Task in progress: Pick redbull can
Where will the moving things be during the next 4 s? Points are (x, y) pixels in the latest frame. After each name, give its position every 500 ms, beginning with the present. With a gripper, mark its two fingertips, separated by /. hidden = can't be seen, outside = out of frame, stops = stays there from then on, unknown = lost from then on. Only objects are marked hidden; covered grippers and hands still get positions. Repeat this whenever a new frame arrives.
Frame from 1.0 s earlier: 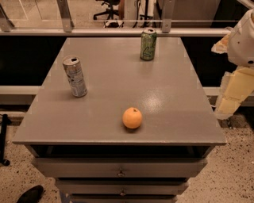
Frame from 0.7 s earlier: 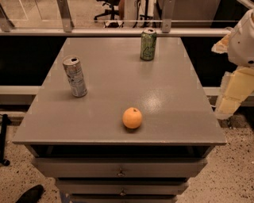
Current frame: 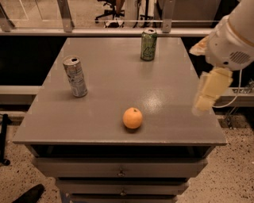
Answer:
silver Red Bull can: (75, 77) (75, 77) (75, 77) (75, 77) (75, 77) (75, 77) (75, 77) (75, 74) (76, 68)
robot gripper: (198, 112)/(191, 52) (161, 111)/(156, 54) (142, 109)/(137, 55) (111, 110)/(111, 61) (91, 104)/(96, 60) (77, 100)/(86, 60) (65, 96)/(76, 61) (62, 87)/(71, 64) (63, 77)/(72, 60)

